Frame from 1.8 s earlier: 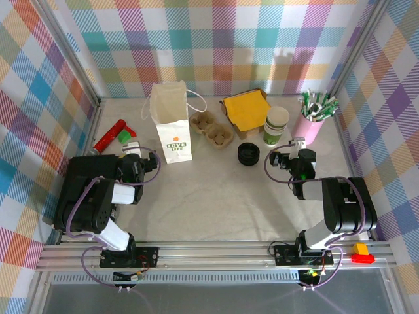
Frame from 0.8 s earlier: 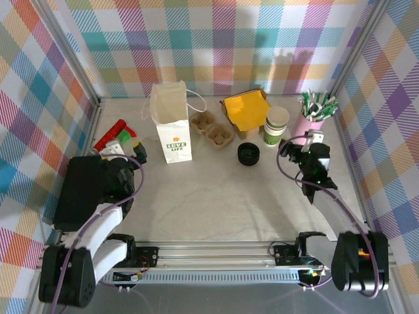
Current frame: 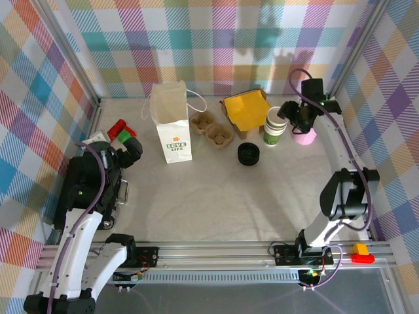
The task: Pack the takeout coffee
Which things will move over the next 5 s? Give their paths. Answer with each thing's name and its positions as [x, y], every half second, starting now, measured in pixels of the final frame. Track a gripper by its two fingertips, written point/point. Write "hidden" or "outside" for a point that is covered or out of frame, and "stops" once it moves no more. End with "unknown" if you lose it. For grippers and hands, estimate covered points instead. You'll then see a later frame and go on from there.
green and white paper cup: [276, 122] [276, 122] [276, 121] [276, 118] [277, 114] [259, 128] [227, 156] [222, 167] [218, 178] [214, 187] [214, 187]
robot's right gripper: [283, 115]/[297, 124] [280, 119]/[290, 125] [286, 119]/[289, 120] [290, 115]/[290, 115] [291, 112]/[292, 112] [293, 100]/[293, 100] [243, 148]/[244, 148] [228, 172]/[228, 172] [225, 179]/[225, 178] [222, 178]/[230, 177] [232, 151]/[243, 151]

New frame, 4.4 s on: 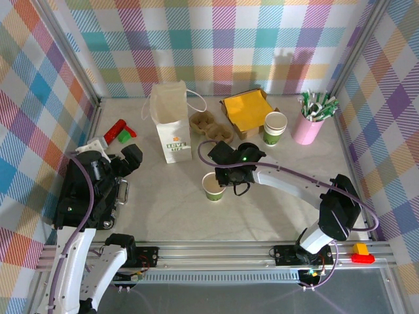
black plastic cup lid: [249, 152] [249, 152] [249, 152] [249, 152] [249, 152] [249, 152] [249, 152] [242, 148] [235, 144] [226, 160] [223, 165]
robot's left gripper: [114, 160]/[136, 148] [112, 156]/[134, 145] [113, 157]/[135, 146] [113, 157]/[134, 147] [114, 158]/[135, 147] [115, 158]/[136, 147] [116, 159]/[137, 148] [116, 159]/[137, 148] [138, 149]/[154, 146] [196, 158]/[213, 168] [214, 160]/[229, 171]
robot's right gripper: [223, 179]/[228, 178] [227, 157]/[238, 156] [237, 145]/[248, 145] [234, 148]/[244, 148] [236, 148]/[244, 148] [237, 148]/[244, 148] [238, 150]/[244, 150] [240, 147]/[242, 147] [230, 132]/[231, 133] [221, 152]/[221, 153] [218, 154]/[219, 155]

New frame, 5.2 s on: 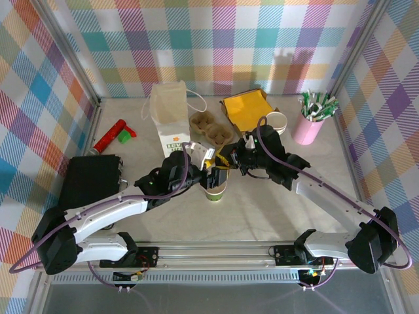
black plastic cup lid: [222, 165] [223, 164] [215, 162] [208, 160] [200, 160] [195, 162] [194, 162] [193, 161] [197, 157] [210, 147] [221, 159]
robot's left gripper: [215, 161]/[228, 169] [221, 163]/[225, 165] [212, 156]/[215, 157] [204, 160]/[206, 159] [194, 163]/[196, 160] [191, 166]/[192, 163] [190, 166]/[192, 163] [190, 166]/[192, 163] [187, 166]/[191, 160] [165, 155]/[179, 148] [164, 159]/[180, 155]
robot's right gripper: [217, 155]/[218, 156] [220, 152]/[221, 153] [232, 146]/[240, 148] [226, 173]/[235, 159] [217, 178]/[224, 162] [206, 177]/[210, 165] [204, 174]/[208, 163] [202, 172]/[204, 164] [203, 167]/[203, 166] [220, 156]/[221, 155] [231, 164]/[231, 164]

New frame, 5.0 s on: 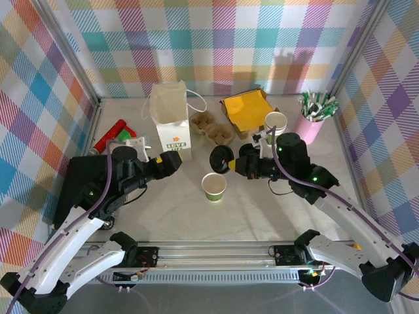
black plastic cup lid: [221, 159] [218, 182] [216, 182] [215, 183] stops
robot's left gripper: [164, 160]/[180, 155] [172, 169]/[187, 164] [173, 169]/[187, 164] [173, 169]/[188, 164] [173, 169]/[188, 164] [176, 171]/[192, 167] [178, 173]/[193, 169] [178, 173]/[193, 169] [177, 174]/[193, 169] [178, 175]/[194, 171] [189, 178]/[204, 176]
robot's right gripper: [231, 165]/[231, 165] [226, 183]/[227, 184] [226, 186]/[227, 186] [224, 185]/[226, 187] [224, 186]/[227, 189] [226, 182]/[234, 186] [219, 169]/[227, 170] [213, 171]/[220, 172] [212, 172]/[219, 173] [214, 172]/[221, 173] [223, 177]/[231, 177]

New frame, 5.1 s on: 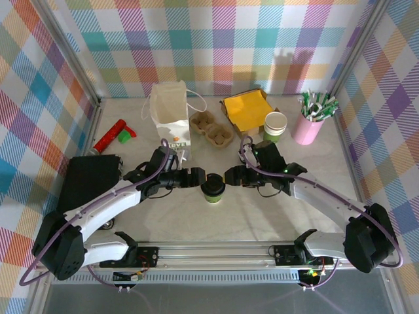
robot's left gripper: [191, 178]/[205, 177] [194, 179]/[207, 179] [193, 181]/[207, 180] [194, 181]/[207, 181] [197, 181]/[208, 181] [195, 178]/[208, 178] [168, 166]/[185, 163] [147, 170]/[167, 166] [147, 171]/[167, 167] [147, 174]/[166, 170] [147, 175]/[166, 170]
robot's right gripper: [224, 179]/[232, 180] [221, 181]/[229, 183] [220, 182]/[229, 184] [220, 182]/[229, 184] [218, 183]/[227, 183] [219, 179]/[230, 179] [212, 178]/[228, 175] [204, 187]/[225, 179] [203, 187]/[223, 179] stops

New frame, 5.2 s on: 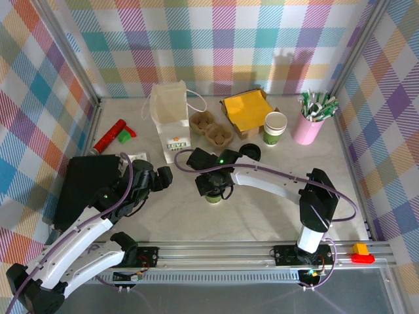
green and white paper cup: [213, 188] [221, 186] [255, 175] [286, 168] [302, 163] [306, 159] [310, 156] [311, 156] hidden [311, 156] [311, 156]
black plastic cup lid: [213, 184] [221, 181] [256, 169] [288, 163] [305, 157] [309, 154] [313, 150] [314, 150] hidden [314, 150] [314, 150]
robot's left gripper: [146, 175]/[166, 170] [146, 175]/[166, 170] [146, 175]/[166, 170] [146, 175]/[166, 170] [147, 175]/[166, 170] [146, 176]/[165, 172] [145, 175]/[164, 171] [146, 173]/[165, 169] [169, 167]/[186, 164] [212, 151]/[228, 150] [225, 139]/[240, 137]
robot's right gripper: [205, 188]/[222, 181] [213, 184]/[230, 178] [249, 170]/[267, 169] [282, 161]/[299, 165] [299, 152]/[316, 159] [307, 146]/[324, 153] [304, 144]/[325, 153] [302, 126]/[323, 137] [270, 147]/[282, 153] [264, 162]/[278, 166] [265, 164]/[280, 169]

